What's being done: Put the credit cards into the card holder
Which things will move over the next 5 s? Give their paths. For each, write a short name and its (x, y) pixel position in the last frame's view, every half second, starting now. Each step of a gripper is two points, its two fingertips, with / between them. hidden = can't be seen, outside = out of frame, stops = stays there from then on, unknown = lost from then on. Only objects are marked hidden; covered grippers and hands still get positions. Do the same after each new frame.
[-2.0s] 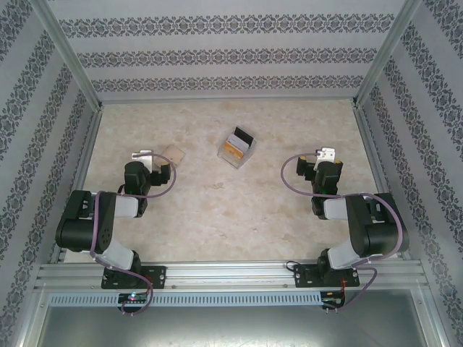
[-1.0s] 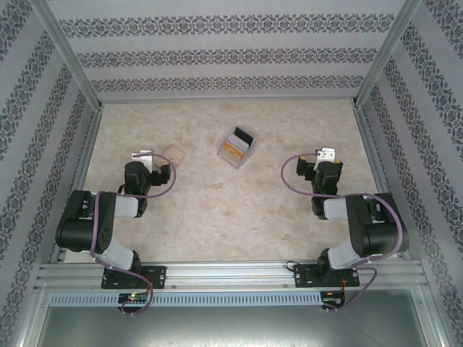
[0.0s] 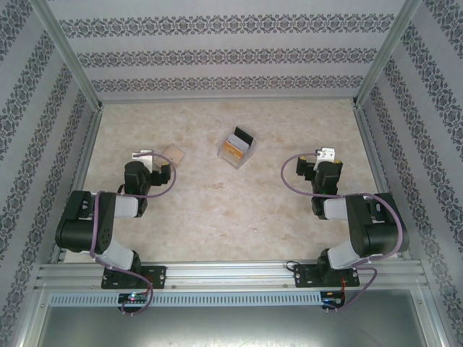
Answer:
tan card holder wallet: (171, 158) (173, 162) (176, 167) (179, 172) (205, 198) (204, 198) (209, 199) (235, 200) stops
robot's left gripper: (141, 163)/(165, 164) (138, 141)/(162, 138) (169, 154)/(185, 147) (178, 171)/(193, 163) (197, 189)/(215, 180) (189, 188)/(203, 180) (180, 192)/(196, 183) (199, 194)/(214, 187) (218, 197)/(230, 193) (224, 198)/(232, 196) (228, 195)/(230, 195)
robot's right gripper: (305, 158)/(330, 160) (301, 153)/(327, 154) (285, 143)/(301, 148) (264, 163)/(277, 169) (251, 182)/(258, 185) (216, 191)/(218, 192) (205, 199)/(206, 199) (237, 198)/(239, 199) (244, 200)/(246, 201) stops

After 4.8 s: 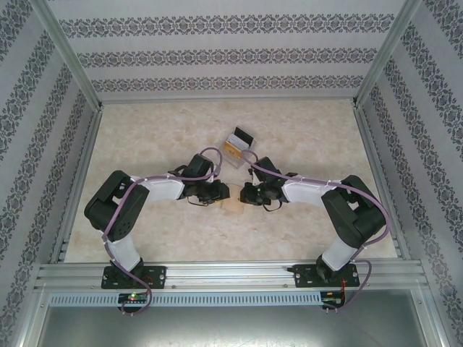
robot's left gripper: (226, 198)/(230, 197) (231, 193)/(232, 192) (230, 194)/(230, 194) (229, 194)/(230, 194) (227, 198)/(228, 198) (227, 198)/(227, 198) (227, 197)/(227, 197) (225, 200)/(225, 200) (213, 190)/(226, 186) (210, 159)/(226, 151) (217, 135)/(230, 124)
robot's right gripper: (242, 199)/(244, 200) (239, 192)/(244, 193) (236, 196)/(242, 196) (254, 198)/(255, 198) (264, 202)/(268, 202) (260, 189)/(262, 189) (245, 198)/(247, 198) (250, 202)/(252, 202) (249, 182)/(257, 183) (253, 126)/(267, 132) (241, 125)/(252, 133)

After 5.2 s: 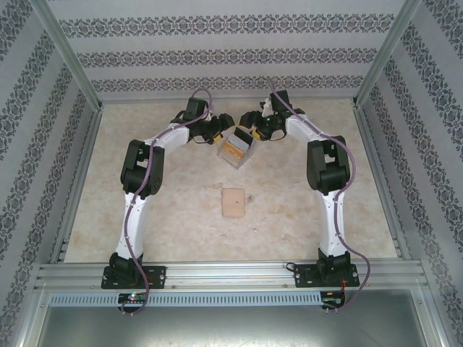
clear plastic card box: (237, 147) (236, 151) (243, 159) (247, 163) stops
orange credit card: (233, 150) (231, 153) (238, 161) (242, 166) stops
robot's left gripper: (222, 136)/(233, 126) (231, 139)/(240, 130) (242, 152)/(252, 143) (225, 143)/(237, 135) (213, 167)/(224, 158) (196, 170)/(208, 159) stops
robot's right gripper: (240, 126)/(250, 134) (246, 140)/(254, 148) (262, 146)/(272, 154) (260, 145)/(270, 145) (241, 158)/(248, 155) (241, 164)/(249, 159) (240, 164)/(247, 159) (241, 164)/(247, 158) (243, 163)/(248, 159) stops

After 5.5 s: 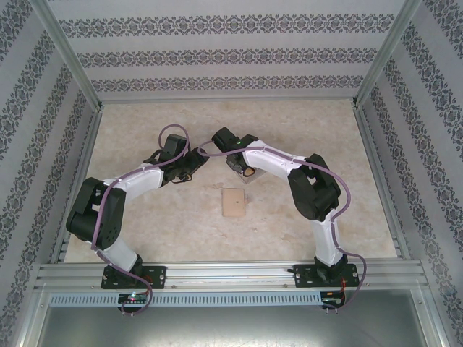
orange credit card: (245, 167) (246, 166) (248, 164) (252, 160) (251, 151) (249, 142) (248, 136) (248, 141) (244, 177) (251, 196) (261, 199)
robot's left gripper: (193, 170)/(205, 158) (193, 170)/(206, 158) (194, 170)/(206, 159) (200, 166)/(212, 155) (227, 145)/(234, 135) (241, 143)/(242, 140) (242, 135)/(242, 135) (240, 144)/(241, 134) (213, 171)/(225, 162) (209, 193)/(228, 189) (221, 193)/(243, 194)
robot's right gripper: (246, 160)/(249, 158) (247, 160)/(249, 158) (247, 156)/(247, 156) (248, 154)/(248, 154) (257, 150)/(257, 150) (254, 141)/(254, 141) (252, 136)/(254, 141) (251, 139)/(251, 139) (244, 177)/(244, 177) (254, 196)/(254, 196) (262, 199)/(263, 199)

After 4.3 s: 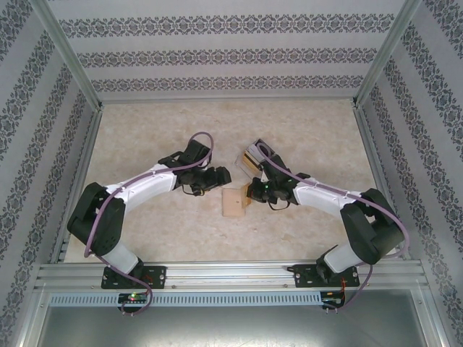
orange credit card: (247, 195) (257, 198) (265, 200) (268, 201) stops
robot's left gripper: (210, 189)/(228, 182) (217, 192)/(237, 191) (226, 195)/(247, 199) (230, 197)/(254, 205) (226, 195)/(249, 205) (227, 188)/(244, 195) (221, 188)/(239, 195) (229, 195)/(252, 206) (227, 193)/(248, 204) (228, 190)/(247, 200) (231, 191)/(237, 194)
robot's right gripper: (249, 195)/(249, 195) (261, 198)/(261, 198) (267, 199)/(268, 199) (271, 201)/(271, 202) stops

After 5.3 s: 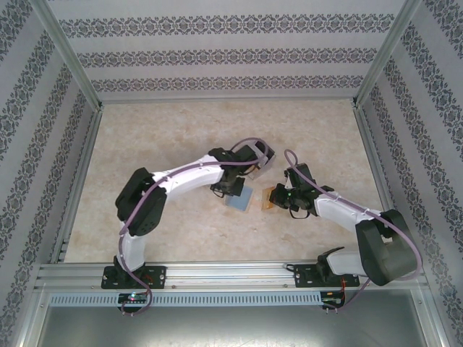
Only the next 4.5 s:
orange credit card: (269, 198) (264, 187) (260, 187) (260, 190) (261, 189) (263, 187) (260, 189) (261, 188) (259, 189) (255, 189)
robot's right gripper: (272, 199)/(272, 199) (267, 185)/(267, 185) (261, 186)/(262, 186) (262, 193)/(262, 193) (259, 190)/(259, 190) (263, 187)/(263, 187) (258, 191)/(258, 191) (262, 186)/(262, 186) (259, 190)/(259, 190) (254, 189)/(254, 189)

